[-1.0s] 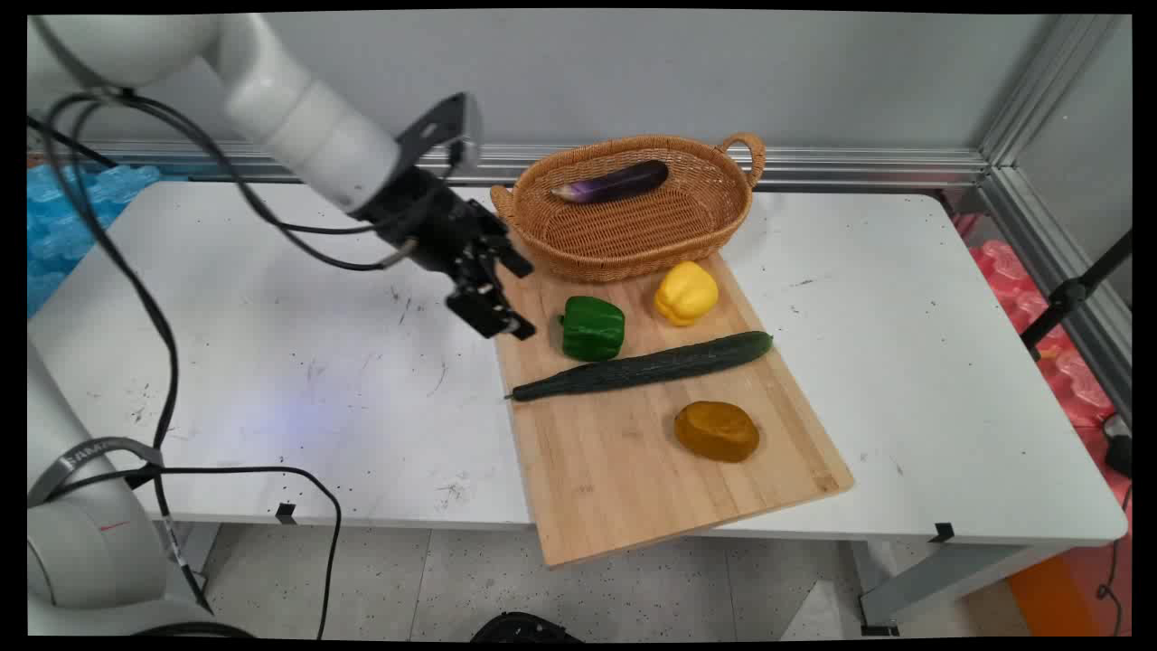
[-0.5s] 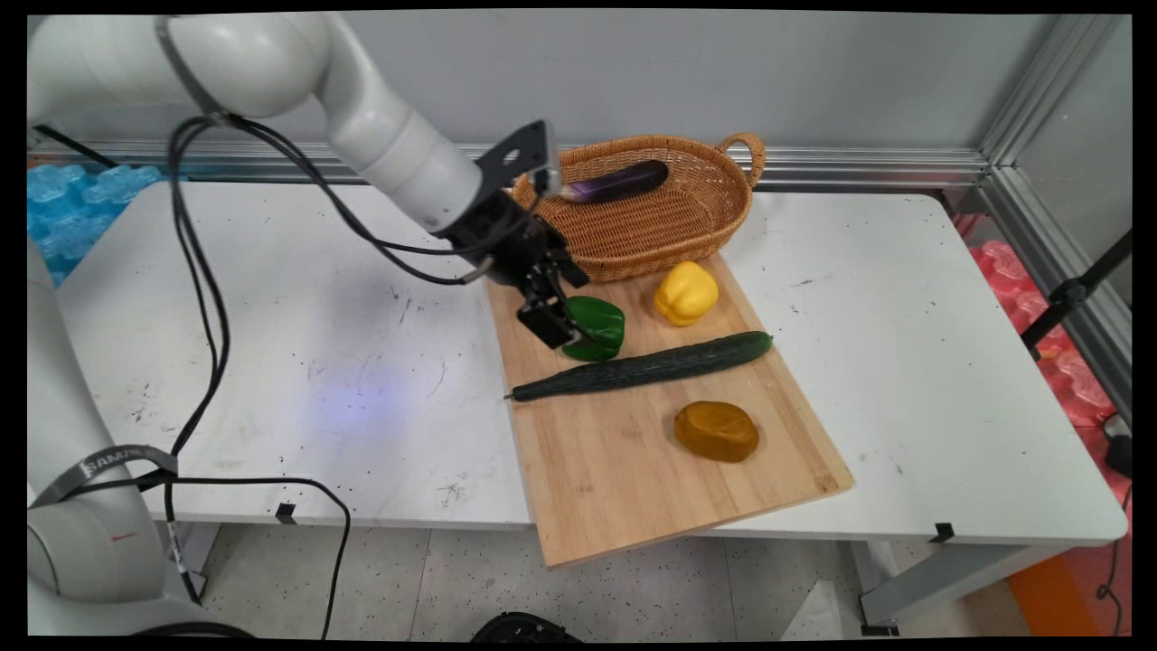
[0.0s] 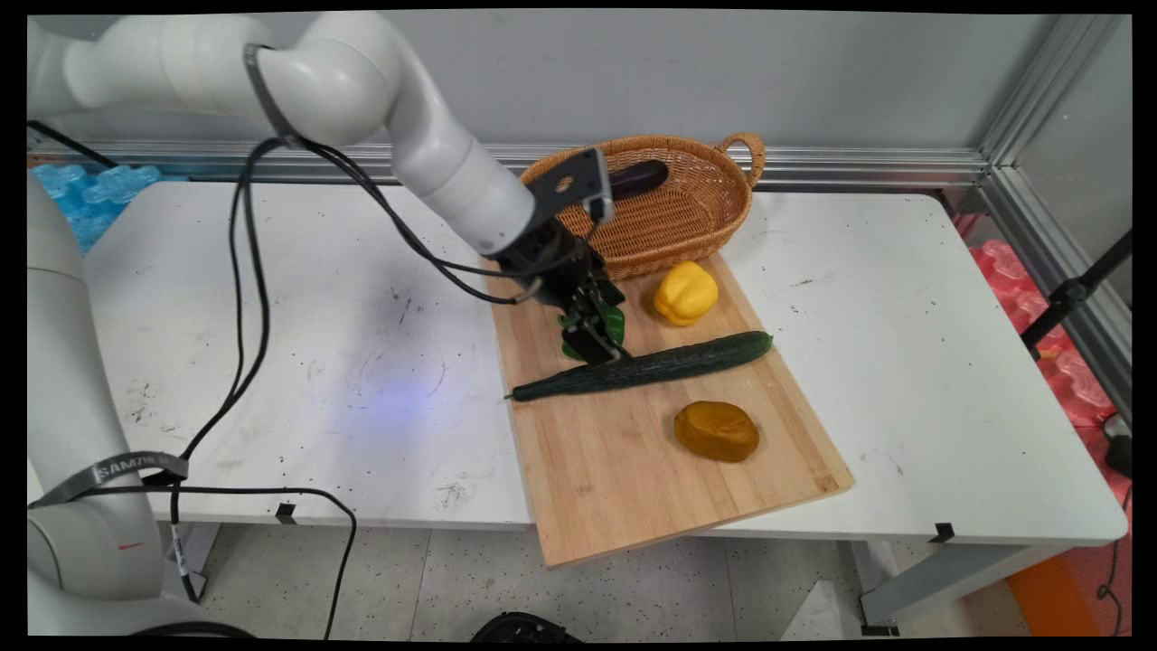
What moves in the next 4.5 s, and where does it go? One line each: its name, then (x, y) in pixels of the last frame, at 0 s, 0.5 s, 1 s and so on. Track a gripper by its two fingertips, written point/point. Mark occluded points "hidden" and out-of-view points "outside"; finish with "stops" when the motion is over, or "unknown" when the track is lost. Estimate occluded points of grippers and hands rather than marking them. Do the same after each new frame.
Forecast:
long green cucumber: (647, 367) (647, 367) (647, 367) (647, 364) (647, 345) (626, 298) (607, 249) (592, 203) (577, 158) (588, 166)
black robot gripper: (622, 360)/(618, 300) (648, 377)/(642, 321) (656, 387)/(649, 335) (651, 375)/(649, 348) (648, 357)/(646, 330) (629, 310)/(627, 283) (614, 259)/(612, 232) (606, 211)/(602, 185) (597, 163)/(592, 137) (613, 166)/(604, 145)

